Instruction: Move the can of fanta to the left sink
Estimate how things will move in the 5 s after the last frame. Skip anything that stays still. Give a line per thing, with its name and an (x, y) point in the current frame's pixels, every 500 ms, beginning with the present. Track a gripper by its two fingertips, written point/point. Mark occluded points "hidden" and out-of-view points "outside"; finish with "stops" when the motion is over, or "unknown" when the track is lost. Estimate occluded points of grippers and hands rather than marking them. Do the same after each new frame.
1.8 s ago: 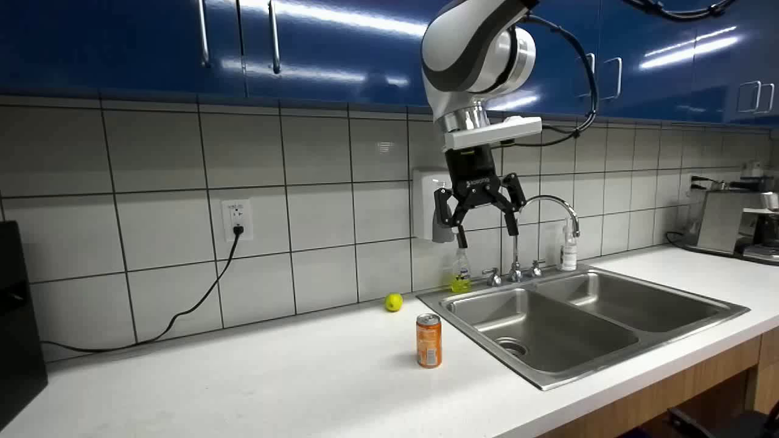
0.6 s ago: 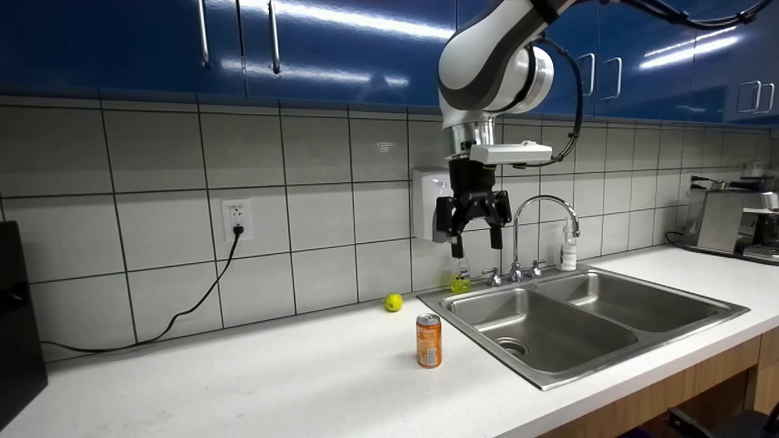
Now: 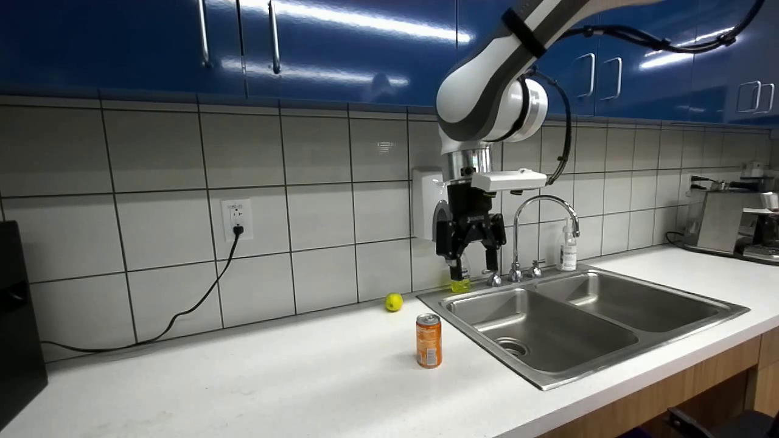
orange Fanta can: (428, 341) (428, 341) (428, 341) (428, 341) (428, 341) (428, 341) (433, 340) (438, 338) (438, 323) (444, 311) (474, 307)
gripper: (490, 269)/(459, 279) (480, 302)/(451, 314) (467, 316)/(438, 328) (460, 321)/(432, 331) (451, 322)/(424, 333) (446, 322)/(418, 332) (442, 327)/(420, 335) (445, 328)/(427, 336) (443, 316)/(423, 323) (449, 301)/(429, 307) (483, 299)/(462, 304)

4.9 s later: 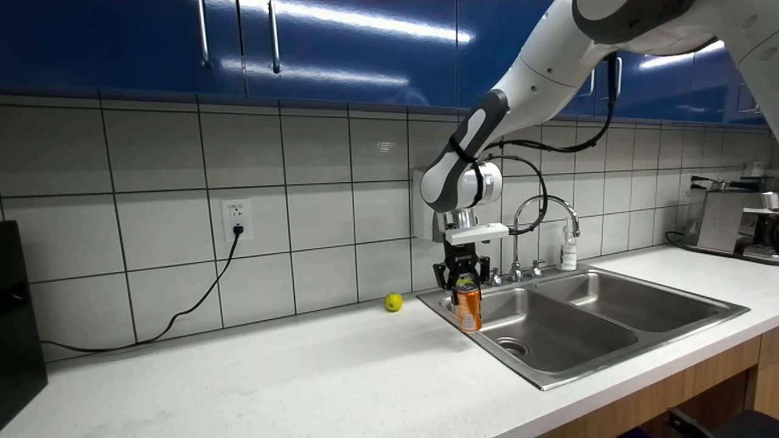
orange Fanta can: (469, 308) (510, 304) (525, 313) (533, 327) (531, 344) (529, 349) stops
gripper: (477, 299)/(457, 304) (519, 298)/(497, 301) (541, 301)/(518, 302) (544, 320)/(521, 320) (541, 338)/(519, 339) (539, 344)/(517, 345) (538, 347)/(516, 348) (540, 345)/(513, 346) (539, 337)/(508, 337) (533, 324)/(502, 325) (524, 318)/(495, 321)

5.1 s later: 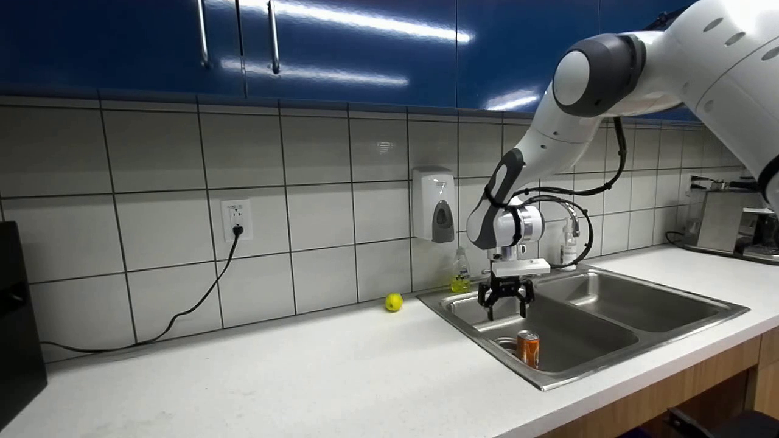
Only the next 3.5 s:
gripper: (522, 316)/(493, 320) (518, 308)/(488, 311) (522, 309)/(490, 314) (536, 316)/(502, 322) (564, 313)/(525, 318) (577, 311)/(535, 316) stops

